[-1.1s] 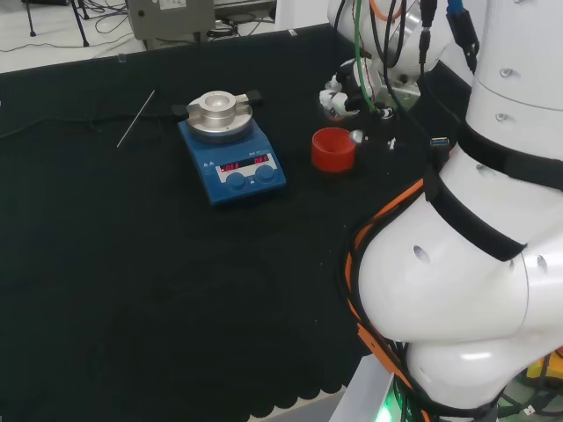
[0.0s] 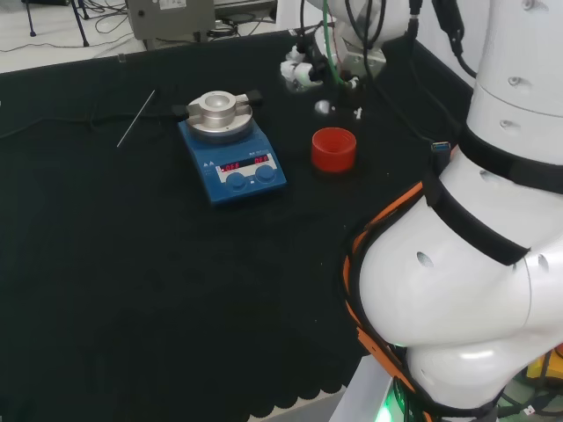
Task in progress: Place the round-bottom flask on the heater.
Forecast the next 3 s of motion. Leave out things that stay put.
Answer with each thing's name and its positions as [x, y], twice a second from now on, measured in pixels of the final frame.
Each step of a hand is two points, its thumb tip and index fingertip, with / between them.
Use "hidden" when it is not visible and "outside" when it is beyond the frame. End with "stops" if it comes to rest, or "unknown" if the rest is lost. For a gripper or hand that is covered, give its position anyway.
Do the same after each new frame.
clear round-bottom glass flask: [296, 78] [265, 68] [234, 71] [220, 82] [217, 91] [215, 96] [216, 99]
five-fingered robot hand: [301, 73]/[287, 69] [270, 62]/[255, 59] [239, 64]/[224, 62] [225, 73]/[210, 71] [223, 81]/[208, 80] [221, 87]/[206, 86] [221, 89]/[206, 89]

